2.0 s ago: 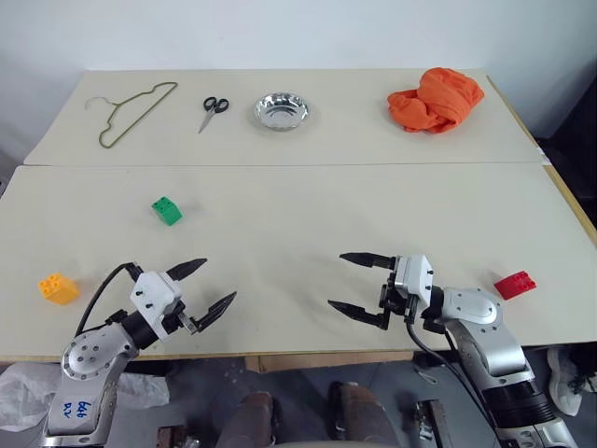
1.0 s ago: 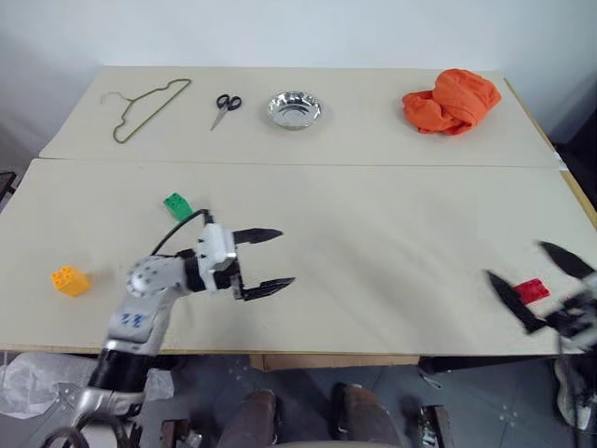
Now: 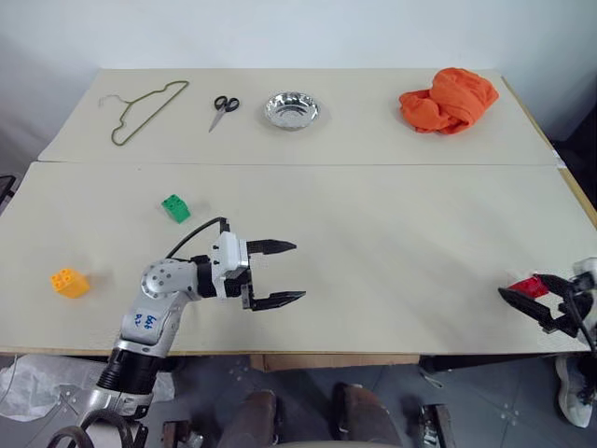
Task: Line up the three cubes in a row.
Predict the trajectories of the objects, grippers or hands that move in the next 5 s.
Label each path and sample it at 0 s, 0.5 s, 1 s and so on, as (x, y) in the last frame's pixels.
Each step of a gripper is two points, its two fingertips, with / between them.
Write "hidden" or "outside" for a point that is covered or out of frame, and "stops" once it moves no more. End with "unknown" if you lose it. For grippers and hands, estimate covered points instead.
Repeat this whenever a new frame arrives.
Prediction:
red toy block: (529, 288) (483, 273) (331, 271) (326, 280) (322, 284) (322, 283) (324, 283) stops
green toy block: (175, 208) (170, 210) (175, 206) (174, 207) (171, 209) (171, 209) (174, 207) hidden hidden hidden (201, 161)
yellow toy block: (70, 283) (63, 287) (66, 283) (65, 284) (62, 286) (62, 285) (66, 282) (68, 281) (76, 274) (78, 273) (73, 277)
left gripper: (298, 246)/(306, 292) (277, 245)/(290, 288) (215, 273)/(239, 305) (201, 269)/(229, 301) (172, 275)/(206, 301) (131, 272)/(175, 283) (137, 218)/(185, 217) (165, 202)/(205, 199) (173, 200)/(204, 196) (183, 205)/(200, 203) (192, 169)/(211, 175)
right gripper: (532, 275)/(498, 288) (473, 260)/(460, 274) (316, 264)/(318, 284) (311, 273)/(315, 300) (315, 259)/(318, 302) (333, 240)/(331, 292) (358, 250)/(349, 300) (353, 251)/(342, 301) (354, 258)/(343, 306) (353, 259)/(343, 307) (367, 262)/(355, 310)

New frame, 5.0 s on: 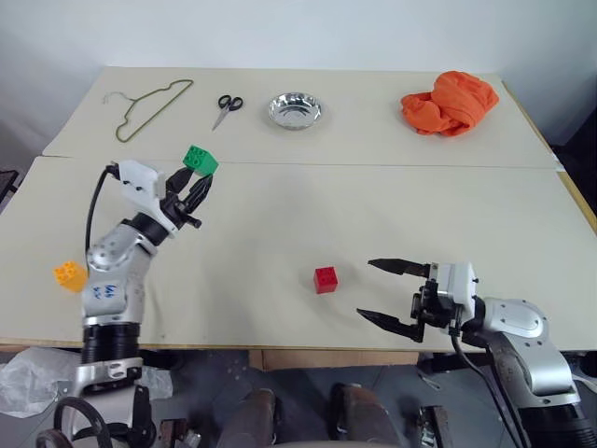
green toy block: (201, 161) (262, 268) (269, 278) stops
yellow toy block: (73, 277) (73, 277) (72, 278) (62, 285) (61, 287) (64, 284) (67, 281) (74, 277) (81, 269) (113, 230) (217, 269)
left gripper: (192, 167)/(212, 174) (256, 261)/(261, 281) (263, 266)/(266, 288) (218, 222)/(230, 261) (58, 274)/(107, 291) (52, 277)/(102, 282) (45, 281)/(96, 273) (55, 279)/(103, 265) (65, 276)/(99, 264) (100, 237)/(126, 236) (212, 259)/(218, 281)
right gripper: (368, 262)/(355, 310) (400, 270)/(387, 319) (402, 274)/(390, 324) (383, 262)/(376, 316) (336, 258)/(336, 323) (335, 266)/(337, 330) (335, 275)/(339, 338) (334, 279)/(338, 342) (335, 278)/(338, 341) (342, 280)/(343, 340) (375, 278)/(370, 331)

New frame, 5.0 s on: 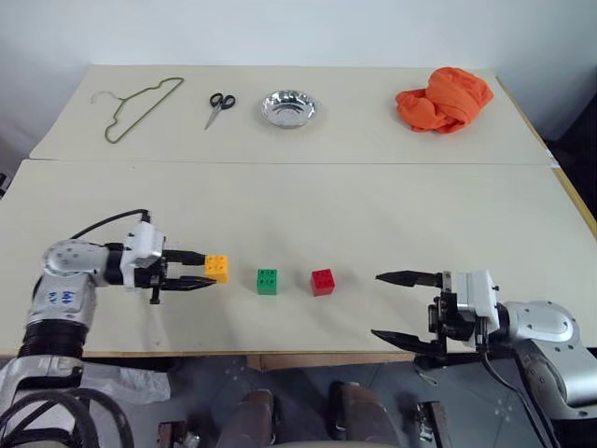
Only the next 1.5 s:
left gripper: (211, 259)/(217, 281) (222, 259)/(227, 285) (193, 260)/(197, 298) (176, 260)/(179, 306)
right gripper: (375, 277)/(370, 330) (374, 283)/(369, 338) (382, 271)/(378, 325) (386, 263)/(383, 317)

